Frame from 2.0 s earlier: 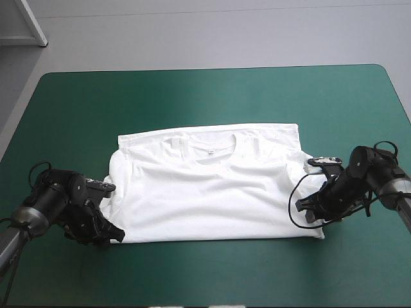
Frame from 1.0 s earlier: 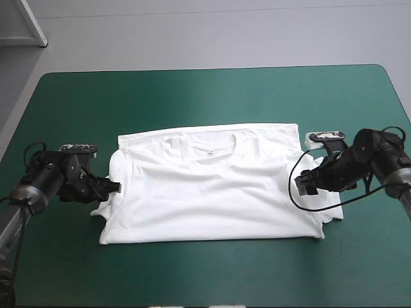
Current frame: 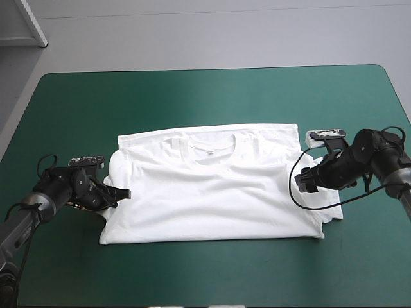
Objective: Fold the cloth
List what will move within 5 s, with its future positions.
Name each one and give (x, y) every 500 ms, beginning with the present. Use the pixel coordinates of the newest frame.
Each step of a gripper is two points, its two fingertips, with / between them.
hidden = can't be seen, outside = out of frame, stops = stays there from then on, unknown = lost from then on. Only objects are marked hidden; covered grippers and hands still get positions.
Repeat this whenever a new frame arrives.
left gripper: (103, 205)/(100, 208) (90, 195)/(88, 199) (149, 201)/(147, 204) (163, 189)/(155, 208) (158, 151)/(149, 172) (154, 145)/(146, 167) (150, 140)/(142, 163) (144, 140)/(136, 163) (138, 144)/(130, 167) (134, 157)/(125, 180) (131, 185)/(122, 203)
right gripper: (311, 192)/(304, 171) (311, 192)/(303, 171) (311, 192)/(303, 171) (317, 189)/(311, 168) (327, 181)/(323, 162) (334, 179)/(332, 166) (342, 176)/(340, 169) (323, 178)/(320, 169) (288, 183)/(282, 167) (275, 194)/(267, 173) (291, 211)/(282, 188)

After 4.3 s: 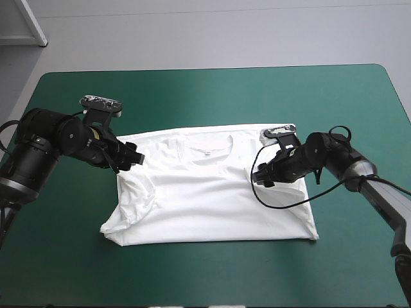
white T-shirt: (211, 185) (211, 185) (211, 185) (211, 185) (211, 185) (211, 185) (209, 173) (206, 154) (203, 142) stops
left gripper: (135, 146)/(126, 169) (132, 173)/(123, 193) (130, 200)/(120, 217) (127, 227)/(117, 241) (126, 227)/(119, 235) (123, 228)/(119, 232) (120, 205)/(117, 208) (115, 164)/(112, 166) (118, 135)/(114, 136) (130, 123)/(121, 125) (148, 112)/(128, 112)
right gripper: (268, 186)/(261, 166) (284, 203)/(275, 182) (300, 220)/(290, 197) (316, 237)/(305, 212) (306, 235)/(306, 216) (302, 232)/(307, 225) (304, 208)/(304, 205) (294, 160)/(294, 157) (279, 123)/(277, 120) (277, 120)/(274, 112) (300, 116)/(297, 98)

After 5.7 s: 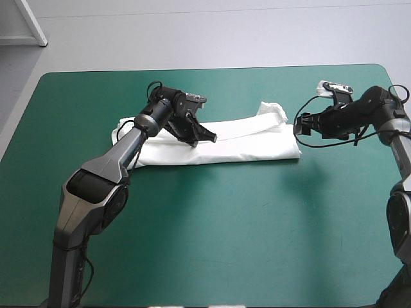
white T-shirt: (205, 141) (205, 141) (205, 141) (199, 137) (193, 132) (184, 129) (170, 130) (156, 141) (152, 142) stops
left gripper: (195, 142)/(192, 144) (196, 143)/(193, 145) (196, 143)/(193, 145) (194, 138)/(191, 140) (192, 133)/(188, 135) (173, 138)/(170, 140) (125, 172)/(122, 174) (75, 240)/(73, 244) (78, 249)/(76, 252) (72, 242)/(70, 245) (71, 240)/(69, 244)
right gripper: (304, 134)/(304, 116) (290, 138)/(291, 123) (274, 137)/(274, 129) (261, 120)/(261, 113) (248, 102)/(248, 97) (228, 92)/(228, 87) (190, 100)/(190, 96) (138, 131)/(136, 126) (150, 132)/(144, 119) (187, 127)/(184, 112) (187, 139)/(185, 126)

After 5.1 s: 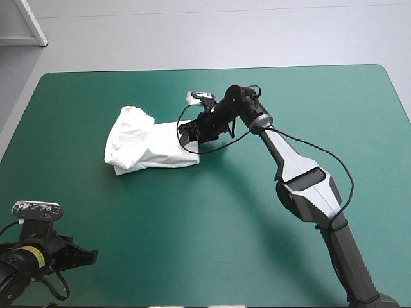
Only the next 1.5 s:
white T-shirt: (152, 142) (161, 137) (207, 119) (255, 101)
left gripper: (71, 240)/(69, 244) (74, 237)/(72, 241) (85, 230)/(83, 234) (97, 222)/(94, 226)
right gripper: (186, 142)/(183, 129) (196, 134)/(194, 130) (241, 119)/(240, 116) (288, 105)/(287, 101)

